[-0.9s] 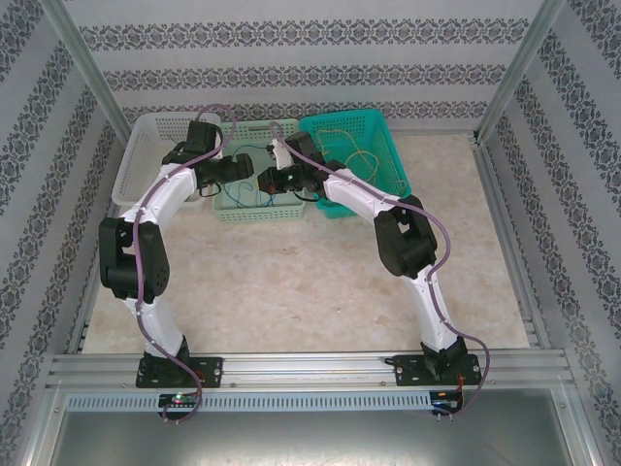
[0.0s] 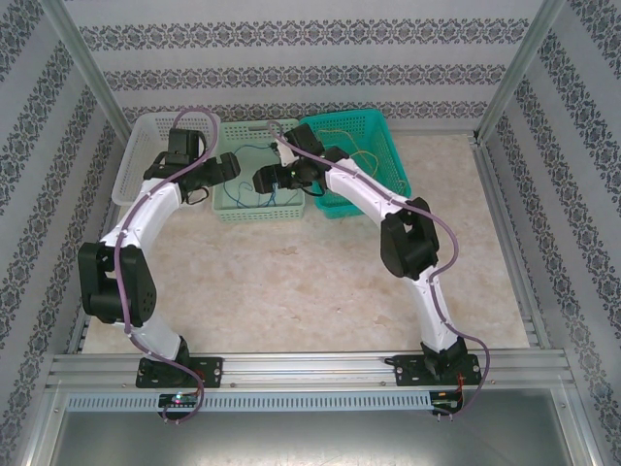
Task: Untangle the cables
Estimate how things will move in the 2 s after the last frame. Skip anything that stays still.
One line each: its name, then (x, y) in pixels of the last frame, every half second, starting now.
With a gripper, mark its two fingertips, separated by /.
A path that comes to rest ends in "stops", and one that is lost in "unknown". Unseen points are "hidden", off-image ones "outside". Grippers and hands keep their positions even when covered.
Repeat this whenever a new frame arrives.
robot's left gripper: (201, 178)/(232, 167) (175, 205)/(210, 197) (175, 226)/(209, 224) (183, 221)/(216, 221) (185, 219)/(218, 219)
robot's right gripper: (259, 185)/(286, 181) (315, 190)/(346, 177) (399, 207)/(434, 206) (404, 212)/(437, 213) (401, 211)/(435, 212)

